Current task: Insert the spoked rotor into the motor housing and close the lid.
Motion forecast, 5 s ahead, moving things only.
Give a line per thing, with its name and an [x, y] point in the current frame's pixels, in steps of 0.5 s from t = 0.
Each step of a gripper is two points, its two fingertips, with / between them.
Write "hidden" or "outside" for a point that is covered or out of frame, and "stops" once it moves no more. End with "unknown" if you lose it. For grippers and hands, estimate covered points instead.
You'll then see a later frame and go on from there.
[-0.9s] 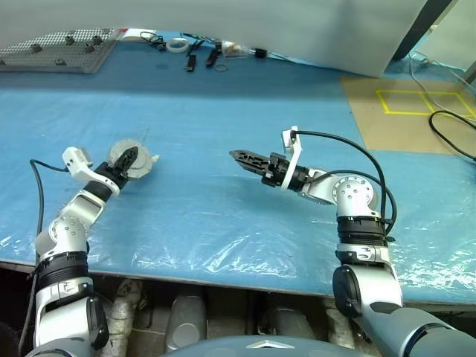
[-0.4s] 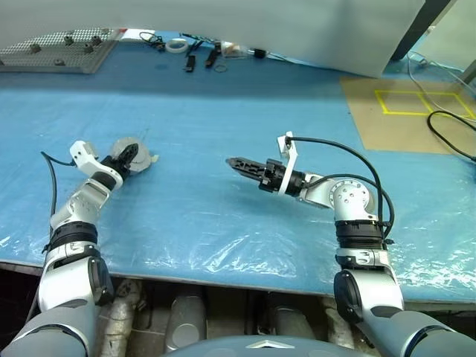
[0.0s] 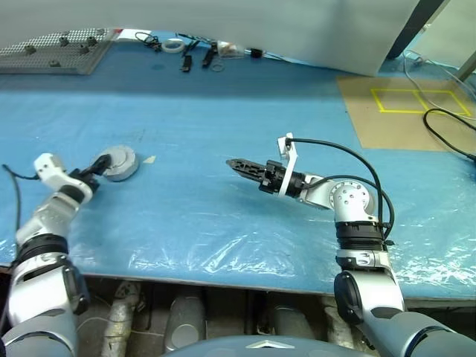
left gripper: [109, 155]/[109, 162] [87, 155]/[92, 162] [160, 154]/[179, 168] [199, 161]/[216, 180] [200, 161]/[216, 180] stops
right gripper: [230, 165]/[226, 161] [239, 162]/[234, 162] [262, 159]/[252, 173] [262, 165]/[249, 182] [261, 166]/[248, 183] [260, 167]/[248, 184] [260, 168]/[248, 184] [259, 166]/[247, 182] [259, 166]/[247, 181] [260, 170]/[248, 185] [260, 170]/[248, 184]

